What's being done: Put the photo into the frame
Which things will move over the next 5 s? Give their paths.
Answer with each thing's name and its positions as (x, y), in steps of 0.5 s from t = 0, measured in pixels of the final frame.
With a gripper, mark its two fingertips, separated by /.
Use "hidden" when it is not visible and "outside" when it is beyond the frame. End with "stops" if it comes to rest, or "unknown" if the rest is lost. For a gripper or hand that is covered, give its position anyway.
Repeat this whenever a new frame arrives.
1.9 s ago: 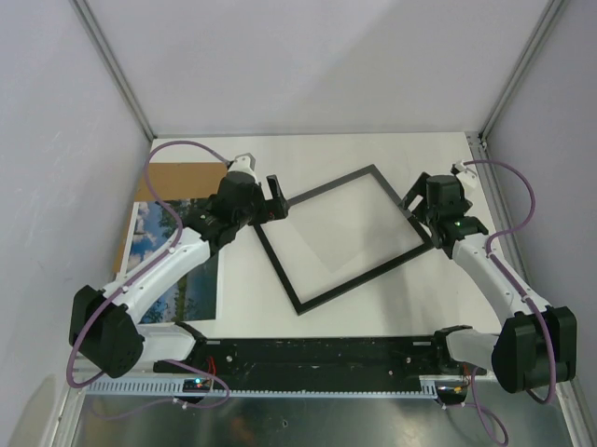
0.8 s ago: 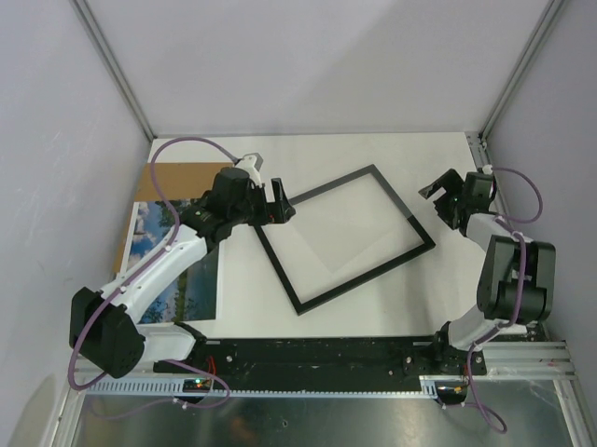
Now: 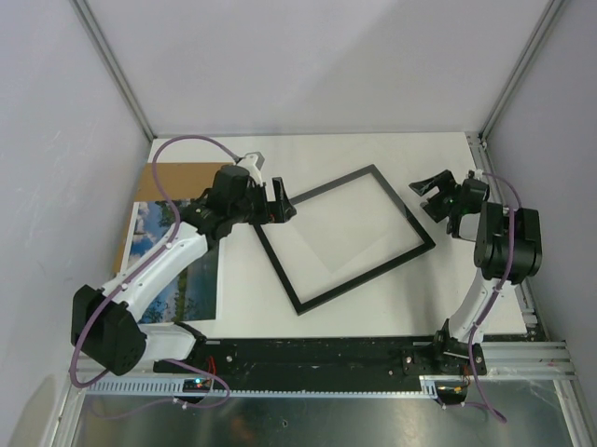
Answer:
clear plastic sheet: (353, 209) (353, 209) (355, 183) (352, 152) (342, 144) (341, 157) (344, 172) (352, 172) (352, 170) (351, 170) (348, 171)
robot's left gripper: (266, 212)/(294, 211) (268, 208)/(296, 207) (276, 172)/(304, 169) (270, 124)/(295, 123) (282, 121)/(296, 131) (289, 129)/(293, 140) (298, 144)/(298, 149) (309, 154)/(309, 156) stops
robot's right gripper: (411, 185)/(422, 203) (409, 192)/(412, 199) (416, 170)/(416, 170) (416, 120)/(416, 120) (400, 123)/(400, 123) (388, 123)/(388, 123) (401, 119)/(401, 119) (408, 117)/(408, 117) (408, 116)/(408, 116) (407, 118)/(407, 118) (402, 120)/(402, 120)

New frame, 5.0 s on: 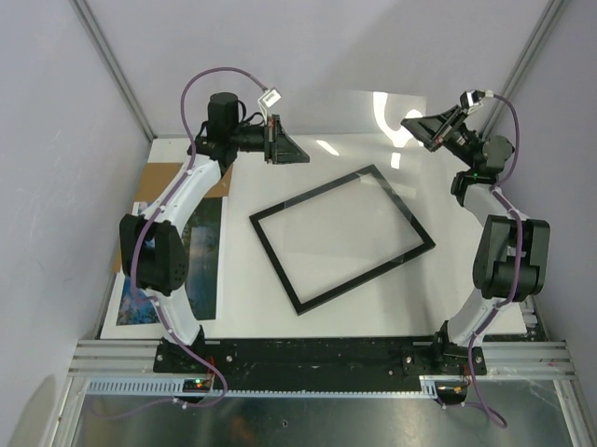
black and wood picture frame: (340, 236) (340, 236) (340, 236) (340, 236) (340, 236) (340, 236) (340, 236) (341, 236) (341, 236) (373, 257) (383, 255)
clear plastic sheet: (348, 171) (343, 172) (339, 172) (318, 159) (286, 139) (256, 128) (228, 127) (219, 125) (215, 123) (198, 116) (191, 113)
robot's left gripper: (310, 158)/(311, 159) (311, 157)/(311, 158) (310, 160)/(310, 160) (294, 147)/(294, 147) (258, 124)/(258, 124) (236, 113)/(236, 113) (217, 112)/(217, 112) (214, 111)/(214, 111) (212, 109)/(212, 109) (186, 104)/(186, 104) (182, 103)/(182, 103)
robot's right gripper: (402, 120)/(402, 120) (399, 124)/(399, 124) (401, 123)/(396, 129) (415, 120)/(420, 132) (352, 192)/(378, 193) (317, 288)/(337, 266) (302, 309)/(320, 284) (301, 323)/(315, 296) (307, 317)/(319, 293) (303, 298)/(307, 292) (292, 253)/(305, 242)

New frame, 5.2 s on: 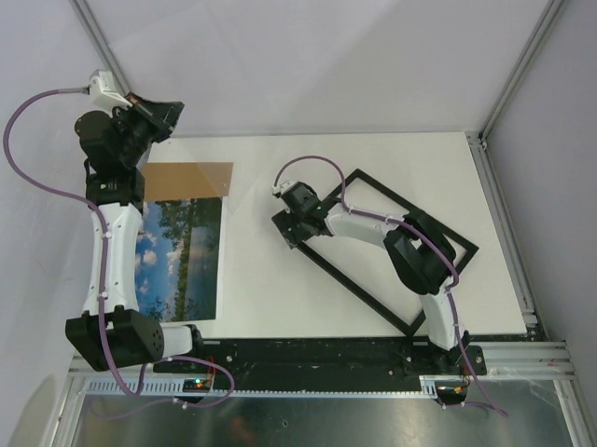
black and wood picture frame: (383, 250) (383, 250) (383, 250) (384, 253) (376, 247) (349, 209) (329, 168) (306, 154) (307, 178) (308, 191) (310, 195)
clear plastic sheet: (190, 113) (189, 113) (189, 113) (189, 113) (184, 111) (169, 108) (163, 109) (165, 113) (168, 115) stops
robot's left gripper: (180, 103)/(180, 103) (178, 103)/(178, 103) (180, 103)/(180, 103) (180, 103)/(180, 103) (176, 99)/(176, 99) (156, 96)/(156, 96) (152, 98)/(152, 98) (161, 103)/(161, 103) (164, 105)/(164, 105) stops
robot's right gripper: (291, 242)/(311, 228) (309, 280)/(327, 264) (325, 288)/(344, 273) (337, 289)/(351, 278) (338, 275)/(340, 273) (305, 215)/(309, 213) (300, 160)/(304, 161) (305, 126)/(305, 129) (308, 145)/(308, 149) (310, 154)/(310, 158) (315, 156)/(315, 159)

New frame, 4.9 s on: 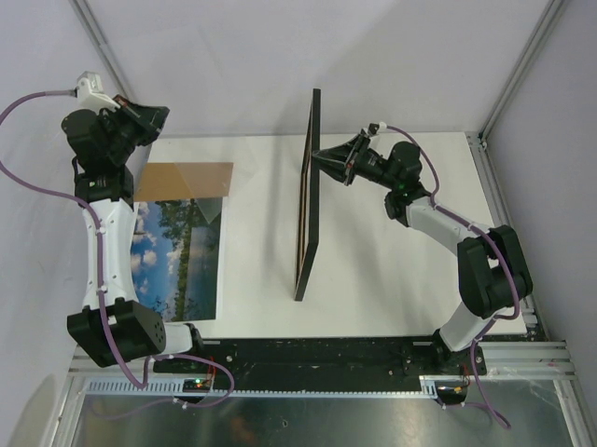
black and wood picture frame: (309, 195) (315, 195) (326, 203) (324, 214) (324, 224) (323, 231) stops
clear plastic sheet: (170, 117) (171, 118) (172, 120) (174, 121) (178, 124) (187, 129) (207, 145) (229, 169) (259, 200) (268, 211) (273, 218)
robot's left gripper: (166, 108)/(166, 108) (167, 109)/(167, 109) (171, 110)/(171, 110) (174, 111)/(174, 111) (180, 113)/(180, 113) (189, 115)/(189, 115) (215, 123)/(215, 123) (222, 134)/(222, 134) (233, 158)/(233, 158) (239, 170)/(239, 170) (243, 175)/(243, 175)
robot's right gripper: (313, 155)/(313, 159) (328, 154)/(327, 162) (350, 162)/(351, 172) (359, 192)/(363, 198) (364, 217)/(368, 220) (374, 226)/(381, 231) (374, 216)/(387, 220) (377, 217)/(382, 217) (378, 217)/(382, 217) (377, 217)/(381, 216) (372, 211)/(376, 210)

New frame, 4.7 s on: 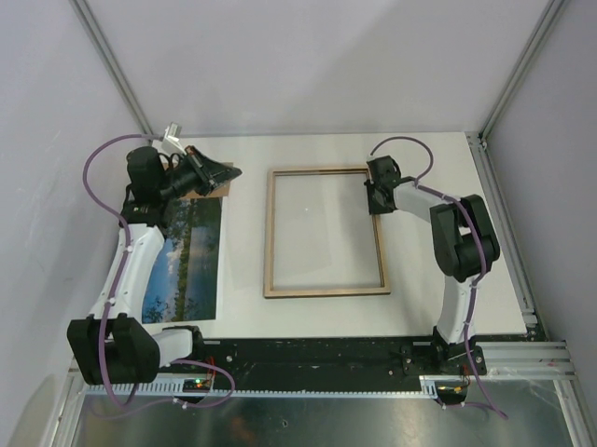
clear plastic sheet: (272, 216) (274, 221) (281, 225) (305, 228) (322, 232) stops
robot's left gripper: (240, 171)/(240, 171) (244, 178)/(244, 178) (247, 179)/(247, 179) (272, 182)/(272, 182) (289, 190)/(289, 190) (291, 189)/(291, 189) (293, 186)/(293, 186) (293, 182)/(293, 182) (294, 184)/(294, 184) (293, 189)/(293, 189) (293, 190)/(293, 190)
robot's right gripper: (374, 213)/(379, 212) (371, 212)/(376, 212) (371, 222)/(389, 223) (390, 206)/(406, 214) (393, 208)/(406, 217) (393, 207)/(406, 217) (391, 208)/(404, 217) (389, 209)/(401, 218) (384, 211)/(396, 219) stops

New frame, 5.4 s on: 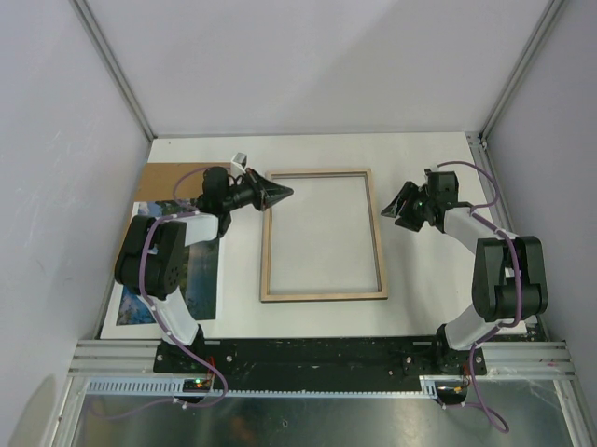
robot's right gripper: (383, 213)/(395, 221) (383, 213)/(395, 221) (383, 213)/(395, 222) (382, 214)/(395, 222) (378, 214)/(392, 223) (373, 217)/(389, 228) (371, 216)/(387, 227) (368, 217)/(384, 228) stops

